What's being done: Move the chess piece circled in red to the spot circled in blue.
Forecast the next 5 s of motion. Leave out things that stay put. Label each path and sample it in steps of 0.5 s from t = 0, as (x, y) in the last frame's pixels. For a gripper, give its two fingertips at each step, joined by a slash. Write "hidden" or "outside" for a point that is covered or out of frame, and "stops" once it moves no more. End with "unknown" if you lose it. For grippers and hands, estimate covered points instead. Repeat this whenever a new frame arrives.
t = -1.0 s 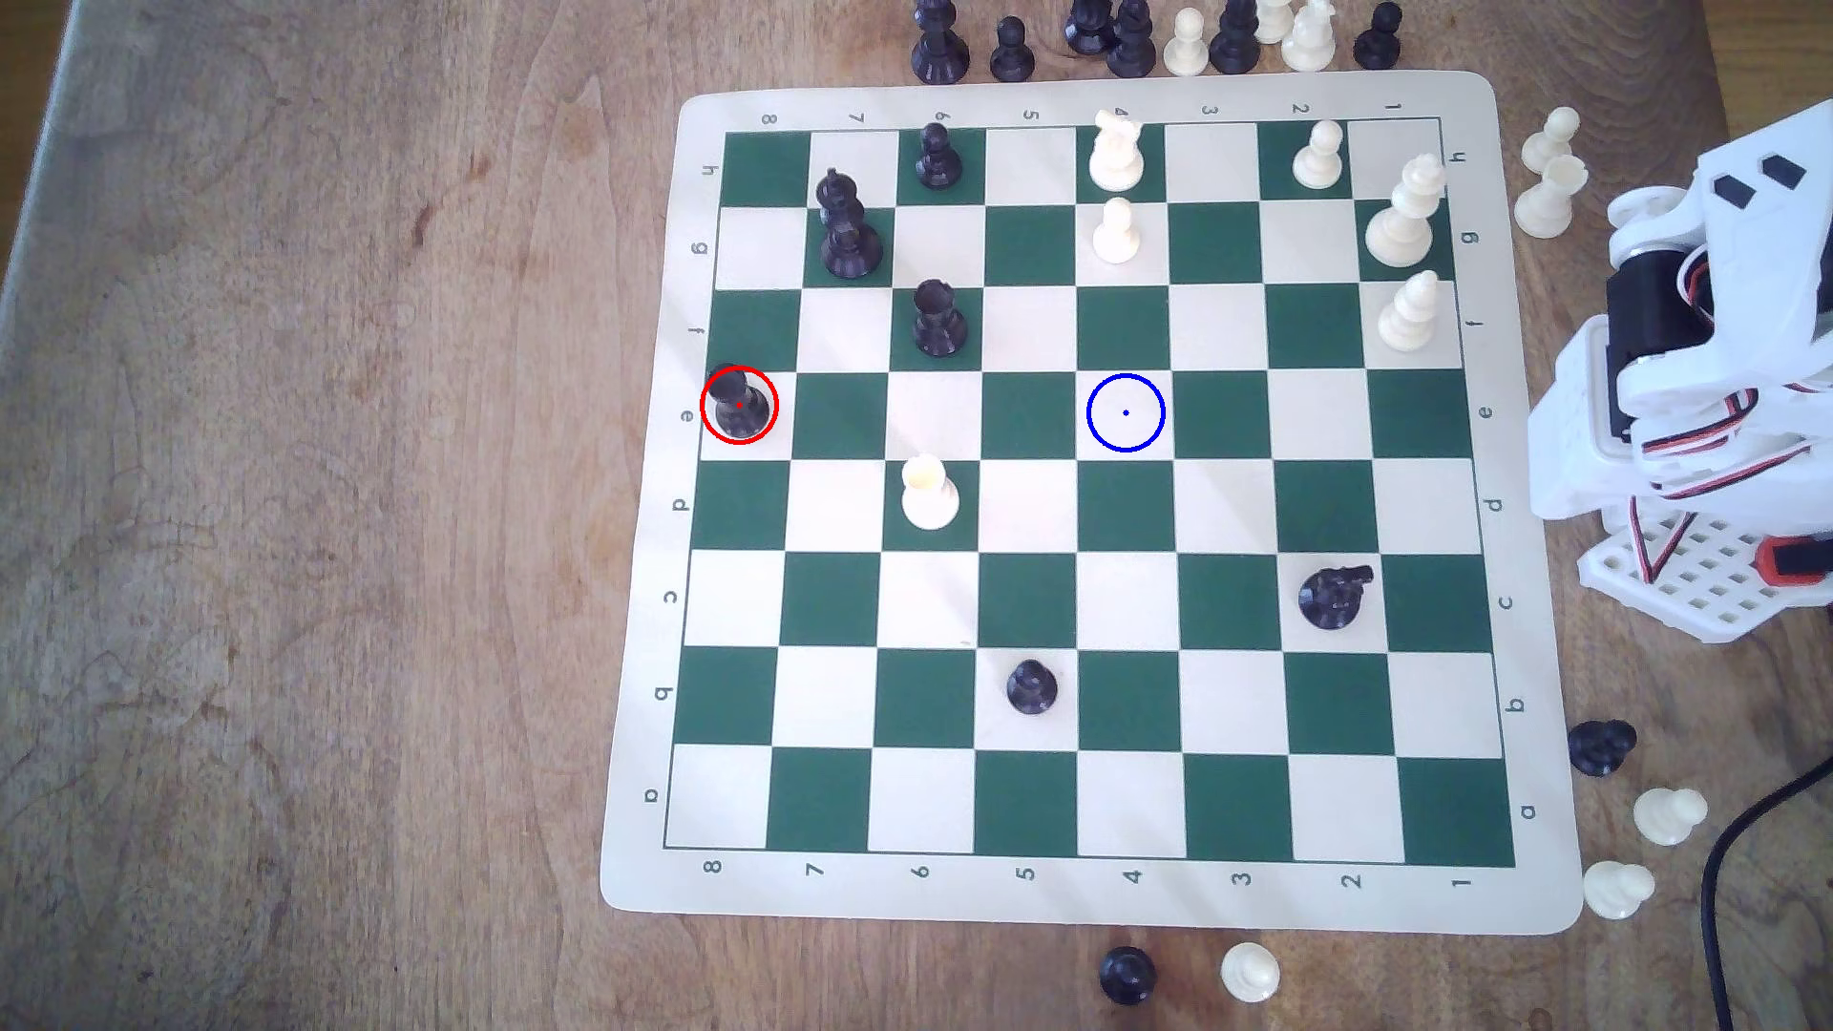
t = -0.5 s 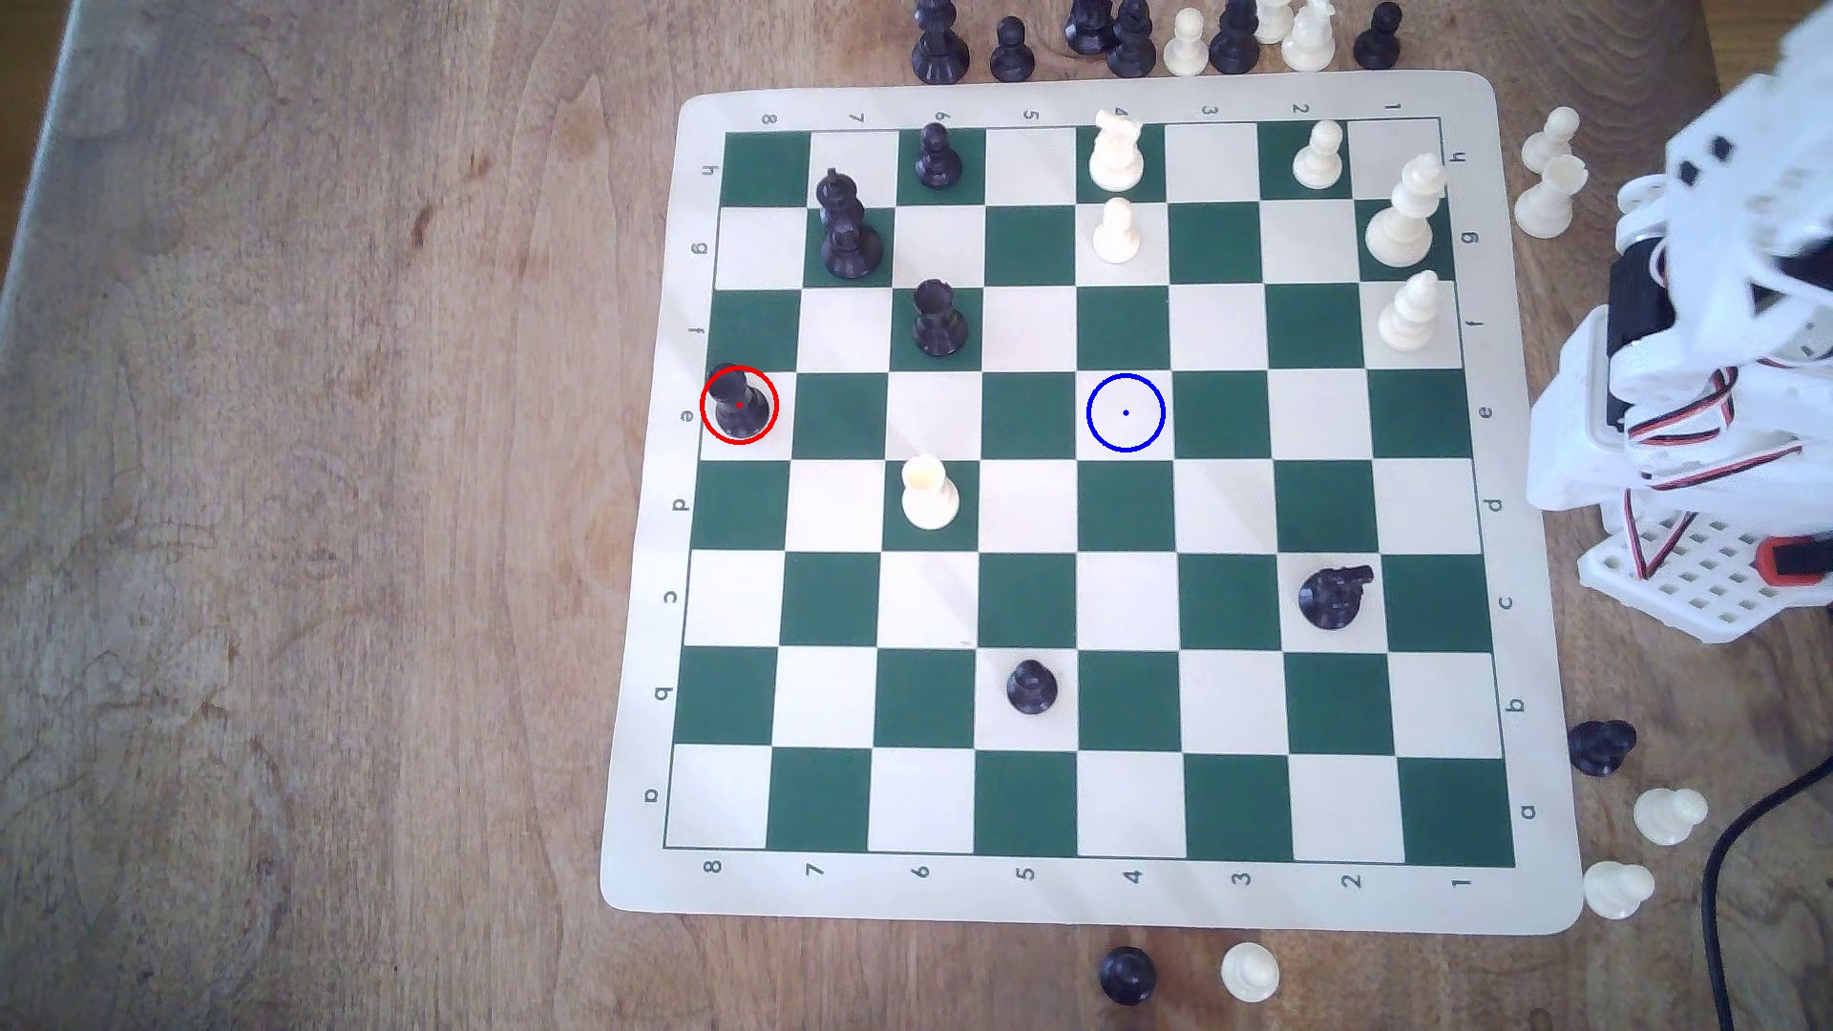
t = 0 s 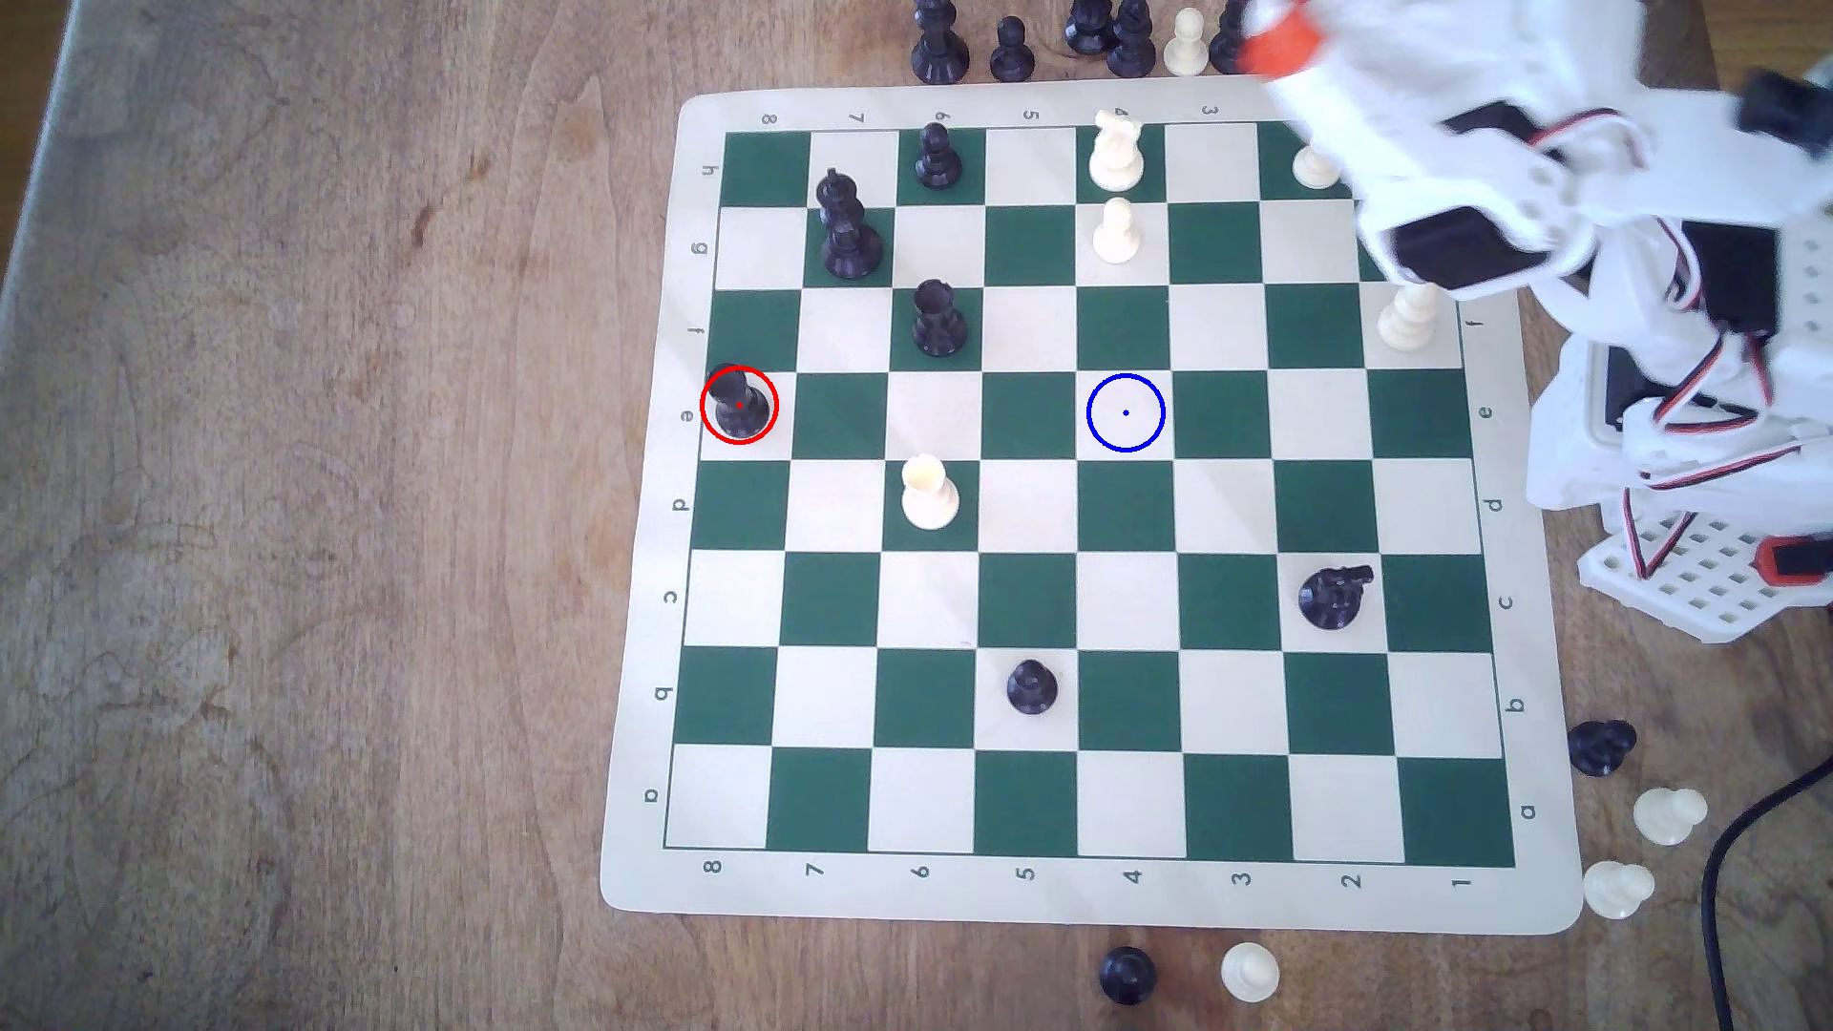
gripper: (1211, 42)/(1211, 42) (1028, 147)/(1028, 146) (850, 193)/(857, 161) (755, 299)/(769, 250) (715, 323)/(729, 274) (717, 376)/(730, 322) (718, 391)/(730, 338) (713, 411)/(724, 361) (696, 412)/(704, 377) (695, 424)/(701, 393) (700, 422)/(705, 400)

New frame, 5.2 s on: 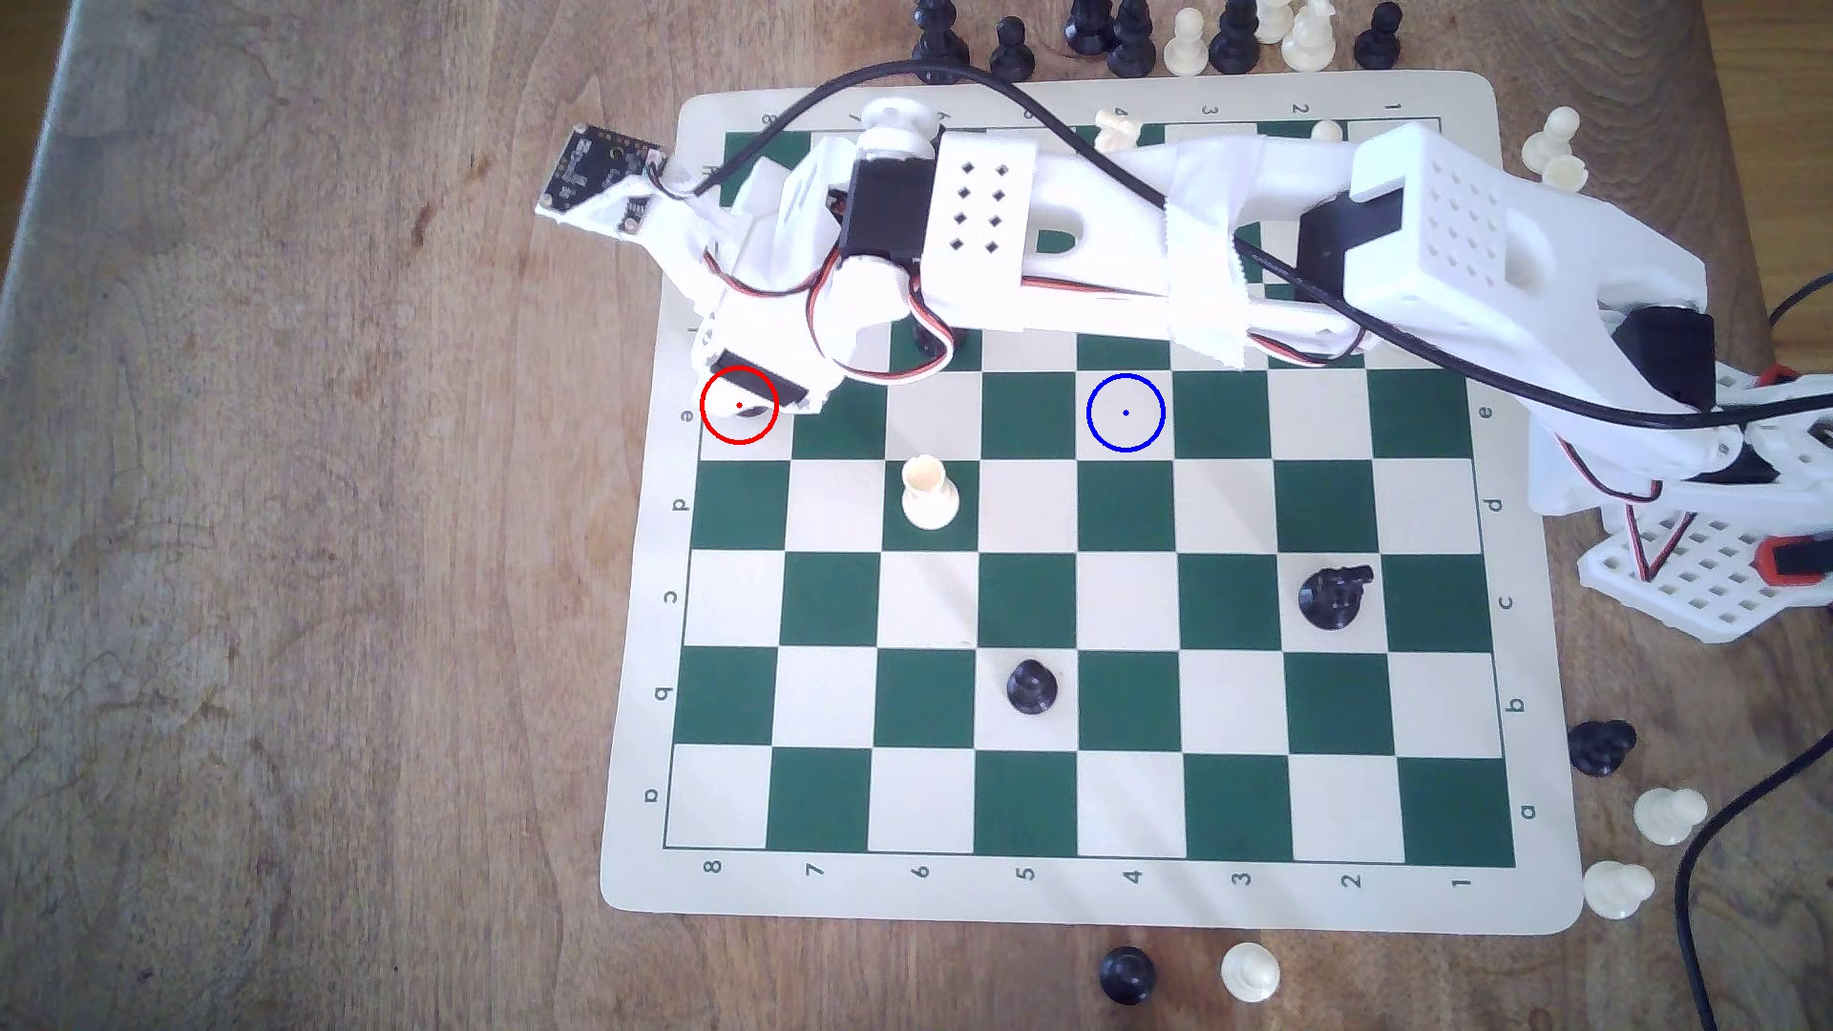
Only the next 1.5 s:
black rook chess piece: (742, 390) (762, 327) (1006, 344) (1118, 372)
gripper: (703, 399)/(709, 378) (723, 357)/(728, 332) (999, 344)/(1002, 319) (1110, 414)/(1111, 389)

